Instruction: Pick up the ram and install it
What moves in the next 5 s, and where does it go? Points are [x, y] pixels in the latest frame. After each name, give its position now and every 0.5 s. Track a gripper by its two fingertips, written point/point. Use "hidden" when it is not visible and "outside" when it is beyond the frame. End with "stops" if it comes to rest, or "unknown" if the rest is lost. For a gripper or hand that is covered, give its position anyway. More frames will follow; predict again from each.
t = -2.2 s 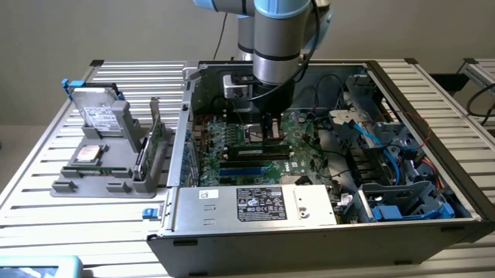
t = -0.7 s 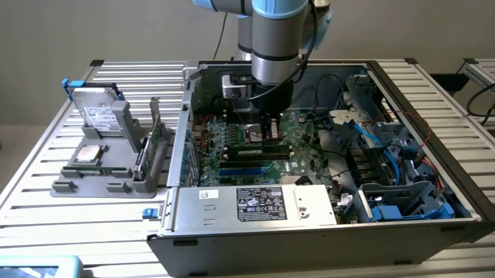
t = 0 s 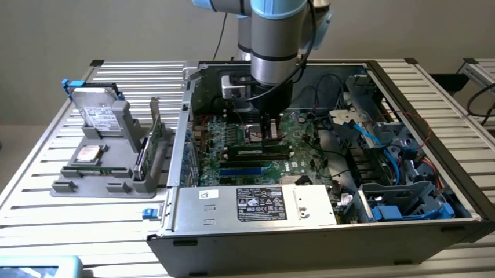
gripper: [266, 150]/[266, 151] [266, 150]/[266, 151] [266, 150]/[266, 151] [266, 149]/[266, 153] [266, 147]/[267, 151] [269, 145]/[270, 149] [272, 143]/[273, 147] stops

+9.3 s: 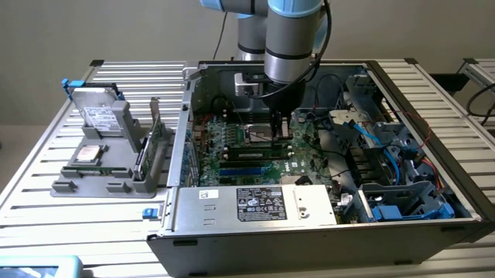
gripper: [275, 149]/[275, 149] [274, 147]/[274, 147] [267, 146]/[267, 146] [257, 146]/[257, 146] [252, 147]/[252, 147] stops

